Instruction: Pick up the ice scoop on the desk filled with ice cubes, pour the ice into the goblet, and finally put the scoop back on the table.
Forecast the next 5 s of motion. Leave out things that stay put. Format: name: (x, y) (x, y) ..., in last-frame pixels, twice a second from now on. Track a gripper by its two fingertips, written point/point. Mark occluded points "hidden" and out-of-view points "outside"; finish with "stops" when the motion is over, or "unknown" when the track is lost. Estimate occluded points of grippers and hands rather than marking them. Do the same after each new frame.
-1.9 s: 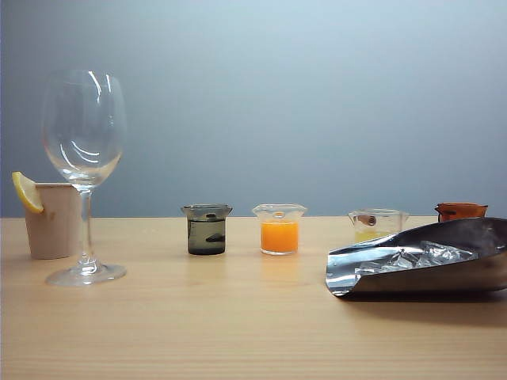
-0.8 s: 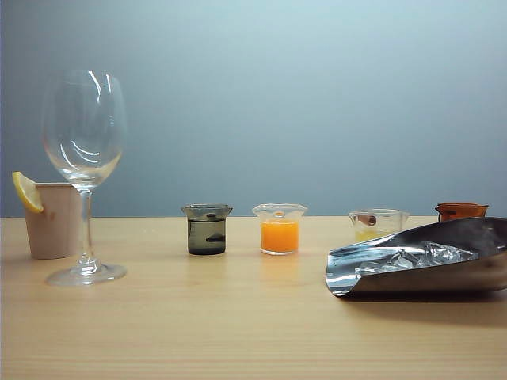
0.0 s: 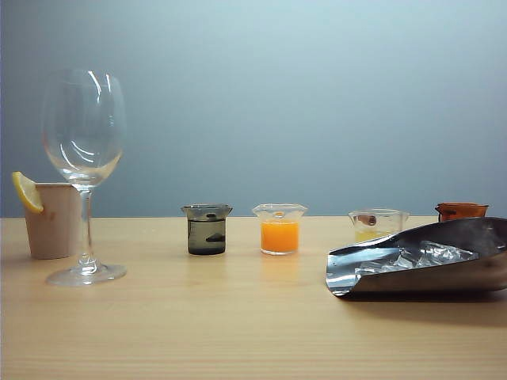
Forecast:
metal ice scoop: (428, 259) (428, 259) (428, 259) (428, 259) (428, 259) (428, 259) (428, 258) (427, 255) (413, 227) (357, 133) (308, 71)
robot's right gripper: outside outside outside outside outside outside outside outside outside (443, 127)/(446, 137) (385, 81)/(388, 90)

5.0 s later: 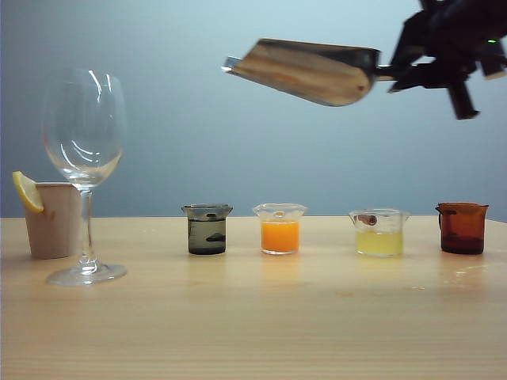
metal ice scoop: (312, 72) (241, 62) (186, 54) (171, 61) (174, 67) (189, 38) (180, 45) (170, 52) (166, 57) (165, 57) (162, 50)
clear ice cubes: hidden hidden hidden hidden hidden hidden hidden hidden (123, 65) (92, 116) (82, 135)
robot's left gripper: outside outside (9, 8)/(9, 8) stops
robot's right gripper: (388, 81)/(391, 90) (313, 76)/(315, 84) (258, 72)/(260, 80) (247, 74)/(250, 82) (246, 73)/(249, 81) (258, 49)/(261, 57) (243, 51)/(246, 58) (234, 46)/(238, 54) (232, 42)/(236, 50) stops

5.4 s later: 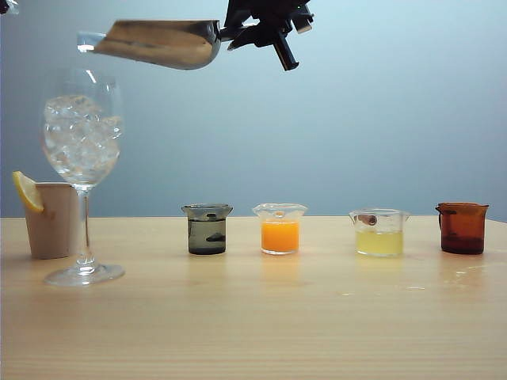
metal ice scoop: (160, 44) (219, 25) (306, 6) hidden hidden hidden (475, 20) (505, 89) hidden hidden hidden
robot's right gripper: (230, 40)/(233, 48) (269, 27)/(272, 35) (345, 3)/(350, 10) outside outside outside outside outside outside outside outside

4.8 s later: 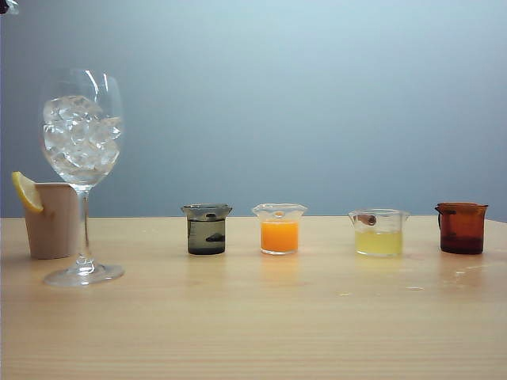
robot's left gripper: (10, 11)/(10, 11) (10, 11)/(10, 11) (10, 11)/(10, 11) (10, 11)/(10, 11) (10, 11)/(10, 11) (10, 11)/(10, 11) (10, 11)/(10, 11) (4, 3)/(4, 3) outside outside outside

